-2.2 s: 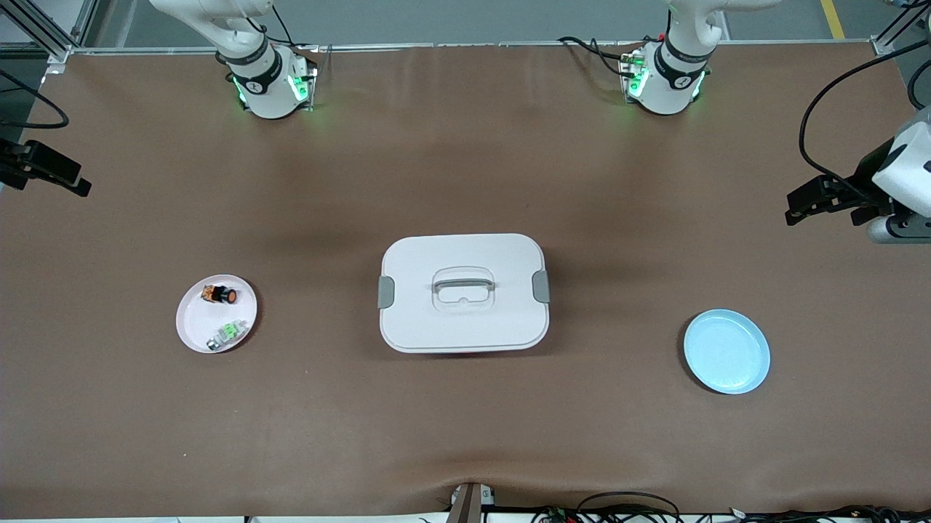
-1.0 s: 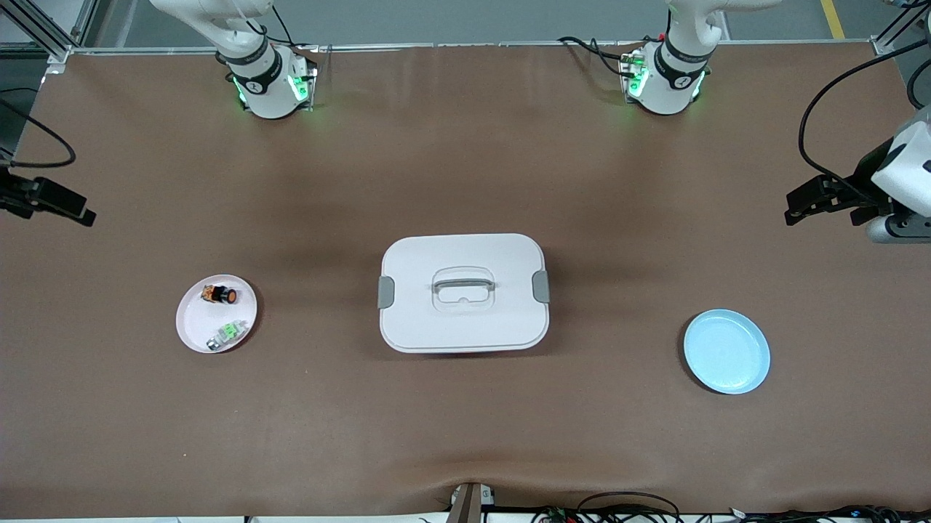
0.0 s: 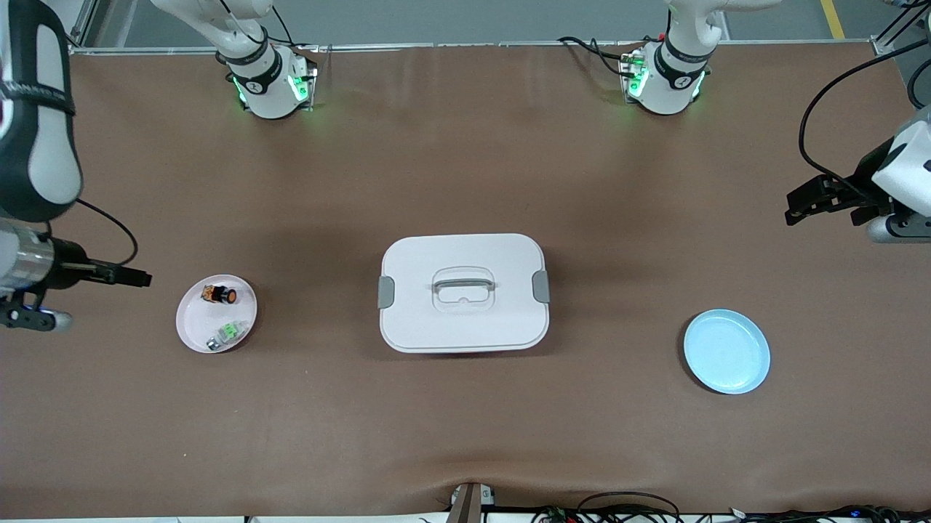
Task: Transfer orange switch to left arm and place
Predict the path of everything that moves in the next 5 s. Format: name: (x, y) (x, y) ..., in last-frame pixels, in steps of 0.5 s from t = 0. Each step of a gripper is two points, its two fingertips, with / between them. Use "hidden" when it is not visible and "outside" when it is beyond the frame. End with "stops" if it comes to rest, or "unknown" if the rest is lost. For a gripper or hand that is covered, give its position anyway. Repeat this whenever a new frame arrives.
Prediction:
orange and black switch: (220, 293) (220, 293) (220, 293) (220, 293) (220, 293) (220, 293) (220, 293) (220, 293) (220, 293) (217, 291) (253, 287)
robot's right gripper: (100, 271)/(145, 279) (139, 283)/(179, 291) (172, 289)/(209, 296) (195, 291)/(229, 296) (199, 292)/(232, 296) (199, 294)/(233, 296) (201, 295)/(234, 297) (201, 295)/(233, 297) (205, 295)/(230, 297) (206, 292)/(230, 294) (223, 285)/(249, 292)

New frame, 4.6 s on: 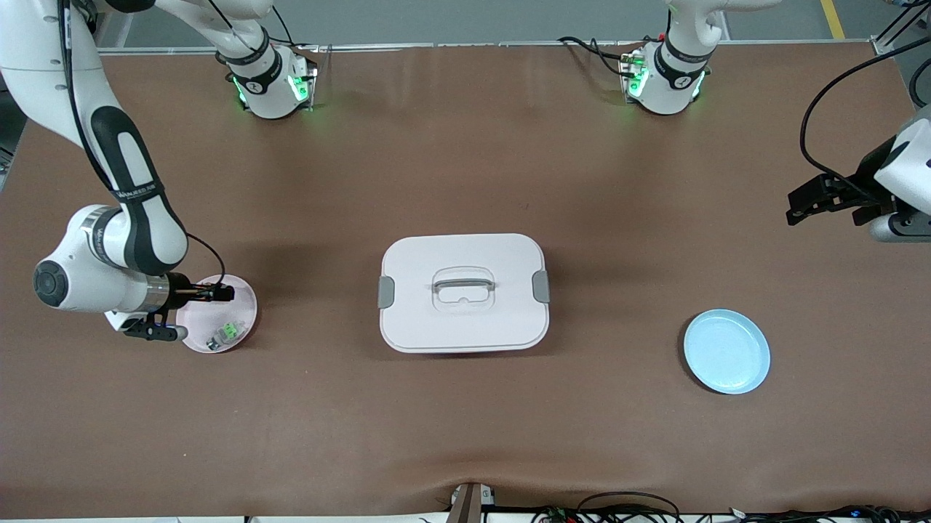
orange and black switch: (217, 291) (262, 286) (307, 281) (367, 271) (439, 257) (510, 243) (539, 231) (550, 223) (556, 219) stops
robot's left gripper: (790, 220)/(851, 221) (790, 220)/(851, 221) (790, 220)/(851, 221) (791, 220)/(851, 221) (767, 210)/(825, 214) (712, 183)/(756, 195) (640, 176)/(677, 187) (615, 195)/(649, 210) (582, 208)/(618, 225) (555, 223)/(592, 238) (542, 217)/(579, 233)
robot's right gripper: (205, 292)/(230, 294) (231, 282)/(257, 291) (281, 277)/(304, 294) (362, 269)/(380, 295) (444, 267)/(456, 300) (516, 239)/(524, 274) (542, 222)/(545, 261) (551, 212)/(552, 252) (561, 208)/(559, 249) (567, 207)/(562, 249) (568, 208)/(562, 251)

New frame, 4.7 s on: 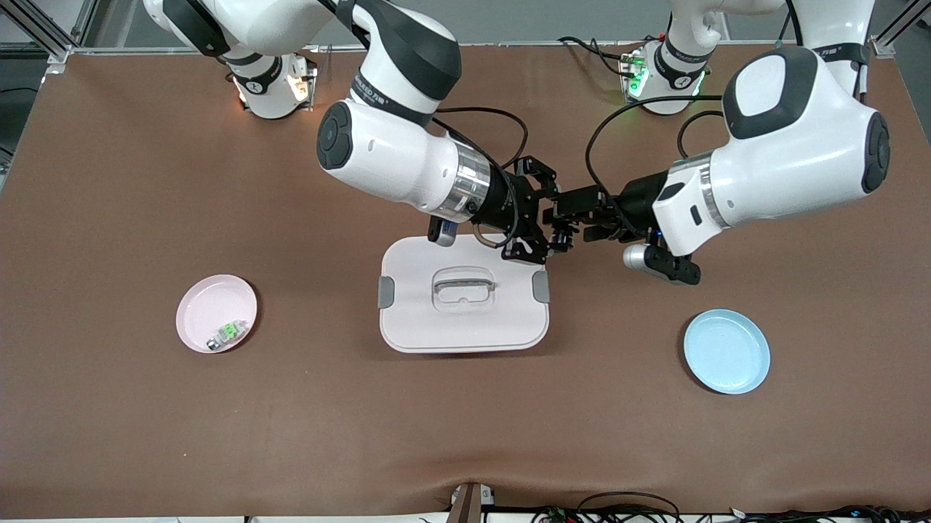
orange and black switch: (557, 218) (558, 221) (558, 224) (560, 225) (570, 221) (616, 224) (692, 232) (767, 240) (791, 275) (798, 300) (768, 328)
robot's left gripper: (546, 218)/(583, 234) (542, 217)/(579, 233) (545, 223)/(560, 229) (548, 225)/(561, 230) (549, 229)/(563, 235) (607, 207)/(622, 213) (708, 212)/(723, 215) (768, 231)/(784, 230) (780, 289)/(794, 281) (794, 312)/(801, 297) (767, 339)/(770, 323)
robot's right gripper: (569, 206)/(564, 249) (568, 208)/(562, 251) (569, 210)/(563, 253) (572, 211)/(565, 256) (557, 214)/(547, 272) (461, 242)/(464, 302) (389, 247)/(417, 287) (286, 270)/(329, 280) (179, 305)/(230, 293) (96, 309)/(157, 297) (49, 281)/(118, 272)

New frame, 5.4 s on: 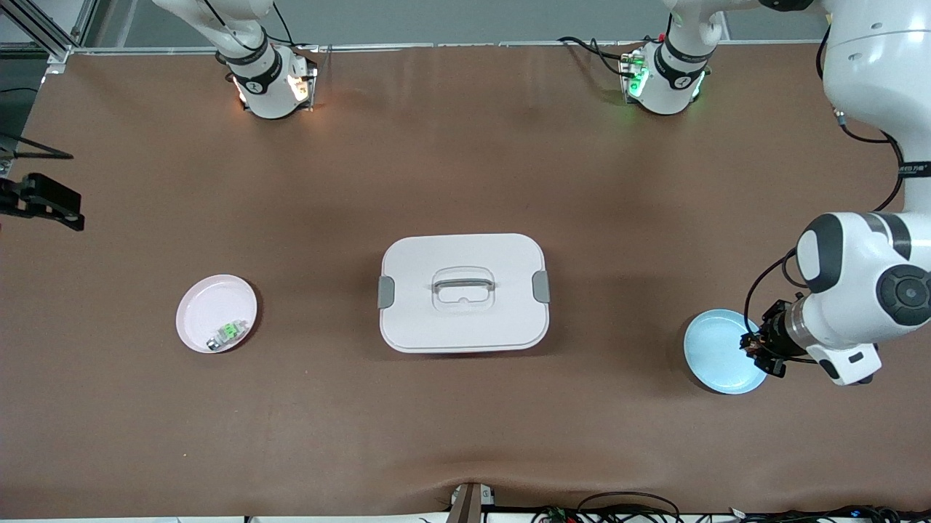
orange and black switch: (751, 344) (739, 350) (737, 352) stops
robot's left gripper: (752, 355)/(755, 339) (737, 359)/(739, 345) (735, 361)/(737, 346) (734, 365)/(734, 350) (728, 361)/(728, 347) (727, 361)/(727, 347) (729, 370)/(729, 339) (726, 375)/(727, 336) (724, 376)/(726, 337) (724, 379)/(732, 340) (726, 375)/(749, 344)
robot's right gripper: (2, 231)/(80, 224) outside/(61, 222) (33, 232)/(104, 225) (26, 229)/(94, 225) (32, 216)/(97, 212) (35, 210)/(96, 208) (30, 207)/(91, 206) (27, 198)/(86, 202) (11, 195)/(71, 200) (8, 195)/(68, 200) (4, 192)/(61, 202)

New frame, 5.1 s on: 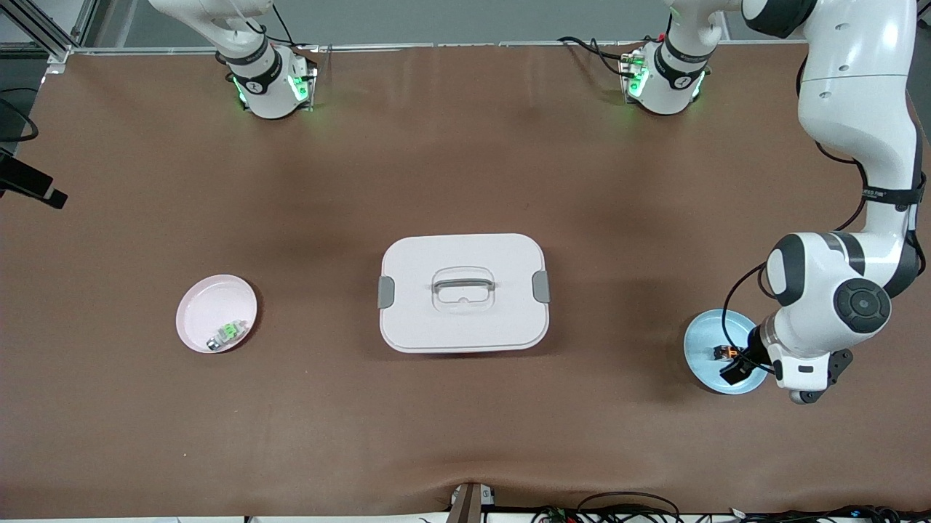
robot's left gripper: (726, 373)/(753, 345) (720, 362)/(760, 349) (724, 354)/(771, 353) (746, 335)/(798, 335) (790, 308)/(849, 307) (807, 260)/(869, 260) (811, 237)/(873, 239) (805, 236)/(867, 239) (805, 235)/(867, 237) (802, 204)/(865, 206) (809, 196)/(874, 199)

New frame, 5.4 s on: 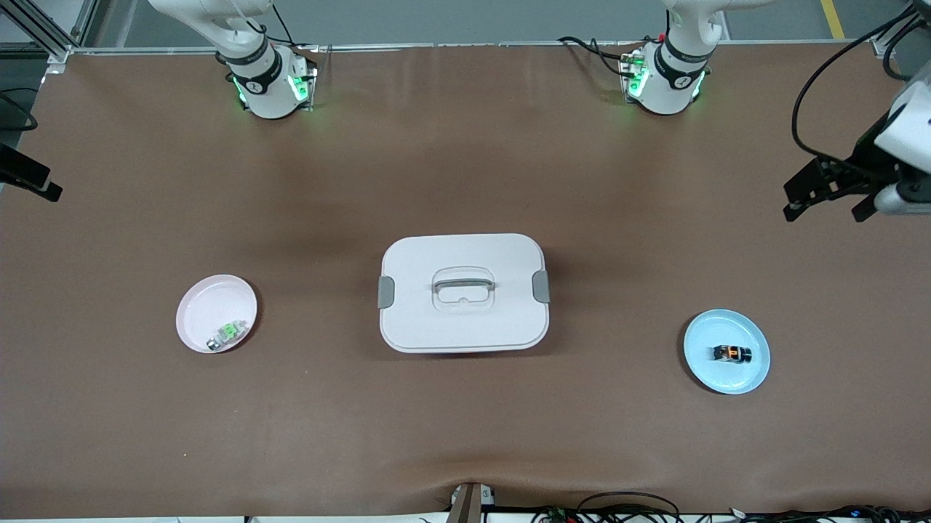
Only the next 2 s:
robot's left gripper: (788, 219)/(850, 219) (785, 226)/(847, 226) (786, 225)/(847, 225) (781, 218)/(843, 218) (778, 203)/(839, 204)

